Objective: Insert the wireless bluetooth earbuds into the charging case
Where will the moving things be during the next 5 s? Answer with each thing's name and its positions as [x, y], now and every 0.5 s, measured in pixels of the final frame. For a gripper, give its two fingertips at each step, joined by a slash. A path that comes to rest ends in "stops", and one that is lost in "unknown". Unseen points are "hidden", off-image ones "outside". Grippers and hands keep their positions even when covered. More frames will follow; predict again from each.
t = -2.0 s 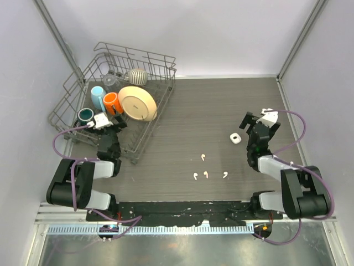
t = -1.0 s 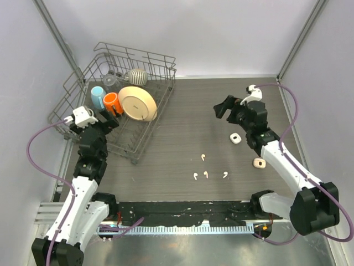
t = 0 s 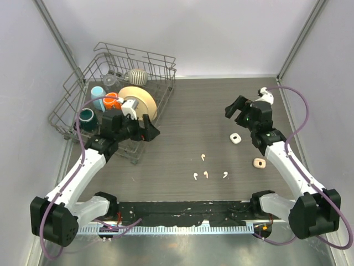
robot's left gripper: [145, 130]/[159, 132] [154, 138]/[169, 141] [129, 120]/[150, 121] [134, 116]/[154, 118] [131, 117]/[152, 121] [126, 125]/[146, 130] [130, 127]/[149, 133] [131, 128]/[150, 135] [131, 130]/[151, 135] [130, 130]/[150, 135] [128, 130]/[148, 134]
robot's right gripper: [227, 109]/[243, 117] [241, 111]/[258, 120] [241, 117]/[259, 125] [233, 131]/[251, 136] [228, 135]/[246, 136] [228, 141]/[245, 139] [229, 140]/[241, 138] [223, 140]/[237, 138] [224, 141]/[238, 139] [227, 142]/[240, 141] [226, 141]/[237, 140]

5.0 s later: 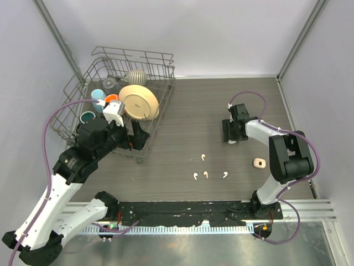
white charging case: [232, 139] [217, 135] [202, 132] [189, 129] [189, 129] [189, 128] [189, 128] [170, 124] [164, 122] [167, 120] [169, 120]
robot's left gripper: [129, 130]/[149, 134] [129, 131]/[149, 133] [149, 126]/[167, 128] [168, 125]/[182, 127] [176, 128]/[188, 129] [183, 131]/[191, 131] [190, 132]/[191, 132] [175, 126]/[178, 127] [163, 123]/[166, 125] [167, 121]/[169, 124] [169, 121]/[171, 124]
robot's right gripper: [226, 141]/[237, 140] [225, 141]/[234, 140] [200, 122]/[208, 115] [187, 136]/[192, 126] [186, 135]/[192, 125] [186, 136]/[191, 125] [186, 136]/[192, 126] [190, 130]/[205, 118] [184, 119]/[195, 122] [176, 114]/[176, 125] [173, 111]/[172, 124]

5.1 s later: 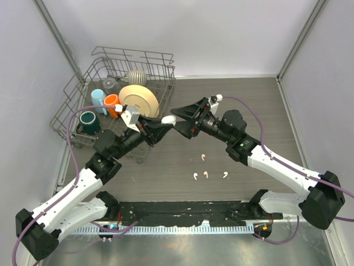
white charging case: [169, 120] [169, 120] [169, 120] [170, 120] [170, 119] [169, 120] [168, 126] [167, 134] [169, 136] stops
robot's left gripper: [170, 121]/[172, 124] [170, 120]/[173, 123] [169, 119]/[175, 125] [170, 117]/[175, 123] [172, 119]/[175, 122] [173, 119]/[176, 123] [169, 126]/[172, 130] [170, 132]/[172, 137] [173, 134]/[175, 139] [173, 136]/[175, 142] [174, 137]/[175, 142]
robot's right gripper: [171, 111]/[170, 124] [169, 115]/[168, 124] [169, 114]/[168, 123] [169, 115]/[168, 124] [170, 114]/[168, 123] [170, 114]/[169, 123] [173, 119]/[178, 126] [178, 134]/[188, 131] [174, 138]/[184, 135] [174, 132]/[184, 130] [176, 126]/[185, 126]

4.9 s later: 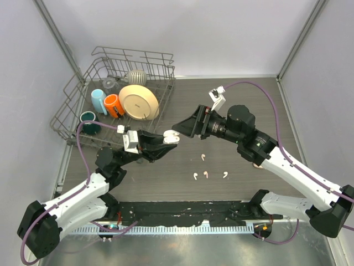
white charging case: [171, 137] [169, 134] [169, 132] [169, 130] [169, 129] [169, 129] [170, 129] [170, 129] [165, 130] [158, 134] [158, 136]
robot's left gripper: [174, 138]/[176, 144] [172, 134]/[174, 140] [172, 132]/[174, 138] [172, 130]/[174, 136] [172, 130]/[174, 135] [171, 128]/[174, 136] [170, 128]/[174, 136] [172, 130]/[175, 136] [168, 130]/[171, 136] [161, 134]/[164, 139] [161, 136]/[164, 142]
robot's right gripper: [173, 127]/[183, 127] [176, 129]/[183, 130] [170, 133]/[173, 137] [170, 132]/[170, 135] [170, 132]/[171, 135] [171, 131]/[172, 134] [171, 131]/[172, 134] [171, 131]/[172, 134] [181, 130]/[186, 134] [212, 145]/[225, 152] [223, 156]/[239, 164]

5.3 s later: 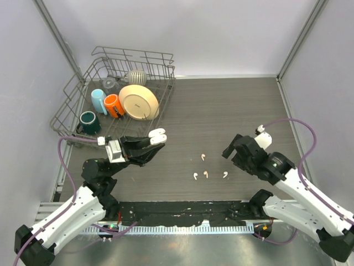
robot's right gripper: [225, 153]/[241, 163] [223, 148]/[242, 157] [225, 162]/[239, 172] [220, 163]/[231, 171] [222, 171]/[231, 177] [222, 171]/[231, 175] [222, 171]/[228, 174] stops

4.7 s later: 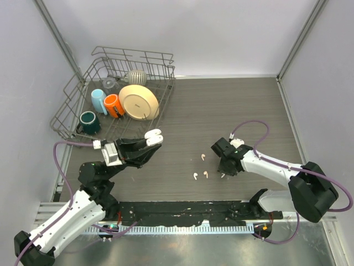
white earbud: [223, 175] [221, 172] [218, 169] [218, 168] [218, 168] [219, 168] [219, 159] hidden hidden [207, 124] [188, 130]
robot's right gripper: [223, 172]/[226, 173] [222, 172]/[226, 173] [217, 166]/[221, 167] [217, 166]/[221, 167] [216, 166]/[221, 167] [217, 166]/[221, 166] [220, 154]/[223, 155] [223, 129]/[226, 130] [217, 118]/[220, 118] [205, 118]/[209, 117] [186, 130]/[189, 128]

